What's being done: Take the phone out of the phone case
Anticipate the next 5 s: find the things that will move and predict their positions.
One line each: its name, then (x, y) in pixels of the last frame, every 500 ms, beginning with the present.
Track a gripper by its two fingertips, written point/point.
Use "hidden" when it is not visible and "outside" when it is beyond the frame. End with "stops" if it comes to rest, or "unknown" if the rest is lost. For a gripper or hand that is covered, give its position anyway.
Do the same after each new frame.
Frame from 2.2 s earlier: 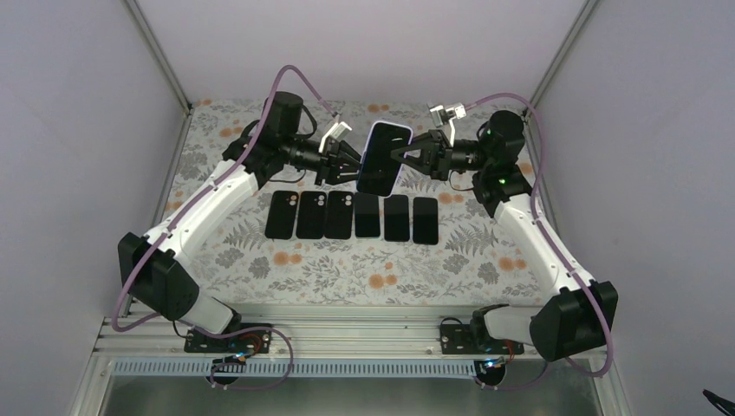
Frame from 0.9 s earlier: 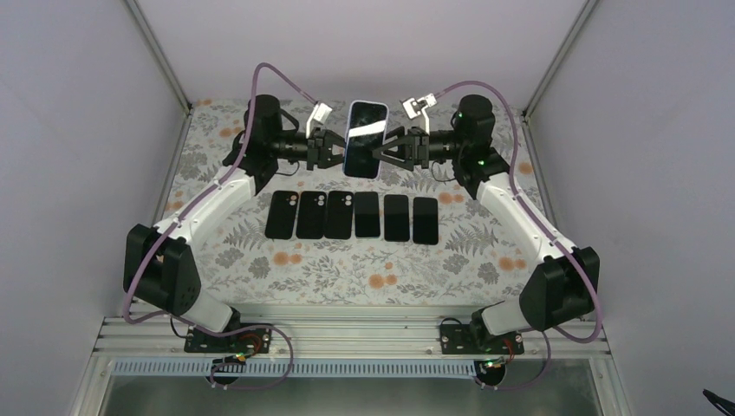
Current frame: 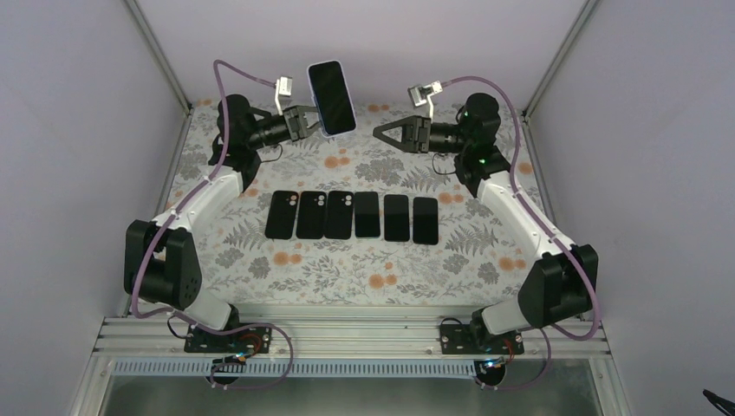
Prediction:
blue phone with black screen: (332, 98) (325, 91) (327, 99) (325, 104) (328, 108) (330, 112) (333, 115) (334, 118) (336, 119) (336, 110) (335, 106)
lavender phone case: (332, 99) (325, 91) (325, 99) (324, 105) (326, 109) (328, 113) (330, 118) (331, 122) (331, 127) (311, 128) (273, 128)
robot's left gripper: (332, 112)/(332, 112) (326, 101)/(327, 100) (325, 112)/(326, 110) (327, 116)/(328, 114) (330, 119)/(331, 117) (333, 121)/(334, 119) (335, 126)/(336, 124) (336, 132)/(337, 130) (336, 137)/(337, 135) (309, 136)/(311, 135) (271, 138)/(273, 137)
robot's right gripper: (375, 131)/(375, 132) (361, 95)/(368, 93) (336, 112)/(355, 94) (330, 129)/(347, 108) (327, 132)/(341, 112) (333, 127)/(344, 112) (339, 125)/(340, 124) (342, 130)/(343, 128) (345, 132)/(346, 131) (352, 122)/(353, 120) (354, 124)/(356, 122)

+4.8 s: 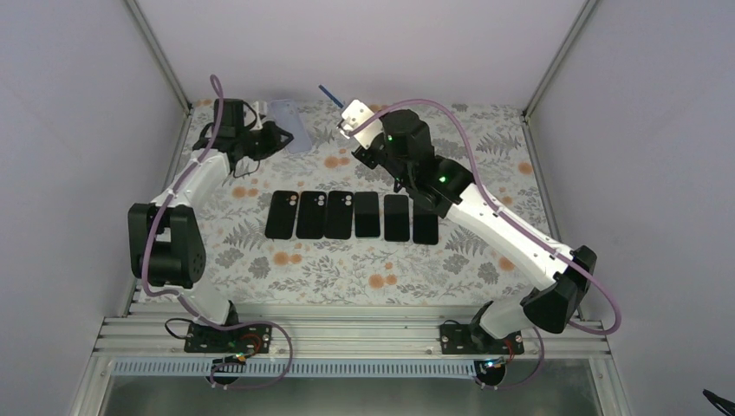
blue phone with black screen: (335, 100) (334, 116) (334, 121) (333, 122) (333, 122) (334, 121) (335, 122) (339, 110) (342, 96) (330, 114) (326, 119)
lavender phone case: (289, 126) (248, 130) (237, 172) (247, 200) (247, 209) (249, 210) stops
robot's left gripper: (289, 138)/(291, 137) (246, 143)/(248, 142) (234, 184)/(236, 184) (243, 211)/(245, 211) (244, 219)/(245, 218) (246, 220)/(248, 219) (235, 214)/(249, 212) (204, 146)/(228, 144) (256, 92)/(276, 91) (301, 113)/(309, 105) (308, 113)/(311, 109)
robot's right gripper: (355, 119)/(357, 118) (354, 130)/(355, 128) (352, 133)/(354, 131) (352, 134)/(353, 132) (352, 134)/(353, 132) (353, 133)/(354, 132) (354, 133)/(355, 131) (358, 129)/(359, 127) (355, 112)/(357, 111) (335, 133)/(336, 131) (328, 140)/(328, 139)

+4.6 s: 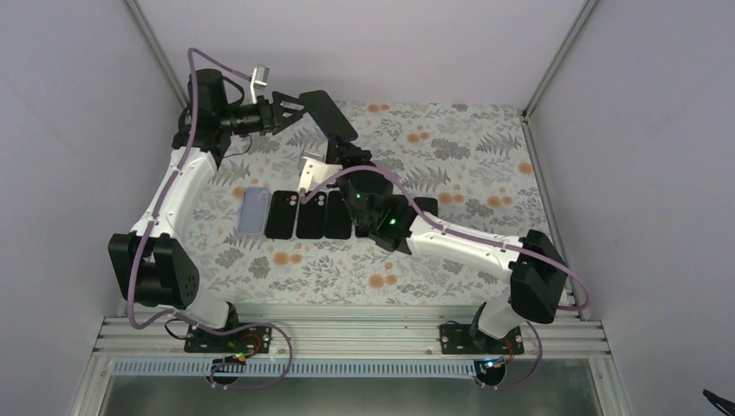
blue phone with black screen: (328, 116) (325, 119) (325, 121) (321, 122) (314, 119) (328, 132) (343, 142) (360, 149) (399, 159) (451, 180) (461, 217)
robot's left gripper: (302, 114)/(310, 106) (309, 113)/(311, 109) (311, 113)/(311, 111) (307, 111)/(307, 110) (299, 108)/(300, 108) (313, 117)/(313, 118) (333, 129)/(333, 131) (346, 132)/(346, 134) (346, 117)/(350, 136) stops
robot's right gripper: (333, 134)/(334, 133) (327, 141)/(328, 140) (327, 146)/(328, 145) (327, 156)/(333, 136) (316, 153)/(337, 113) (338, 151)/(362, 116) (356, 144)/(364, 130) (360, 143)/(360, 142) (404, 151)/(404, 151) (456, 174)/(457, 174) (465, 214)/(466, 215)

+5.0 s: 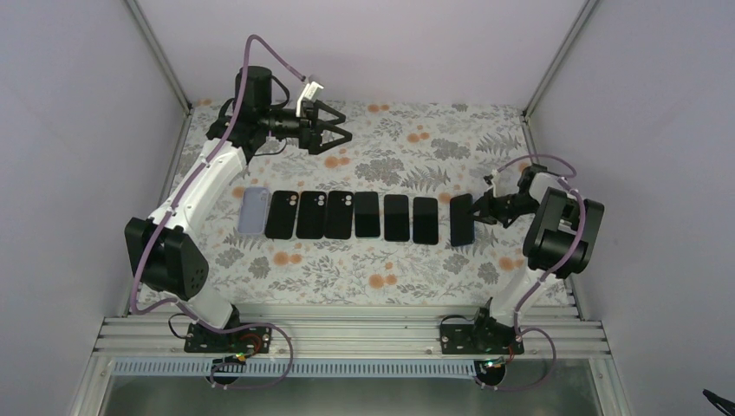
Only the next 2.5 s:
robot's left gripper: (345, 119)/(351, 137) (345, 118)/(351, 136) (343, 119)/(350, 136) (324, 113)/(337, 126) (277, 77)/(299, 89) (215, 120)/(244, 120)
robot's right gripper: (464, 215)/(465, 215) (455, 218)/(456, 219) (455, 213)/(461, 218) (457, 205)/(471, 218) (471, 154)/(490, 159) (441, 154)/(463, 148)

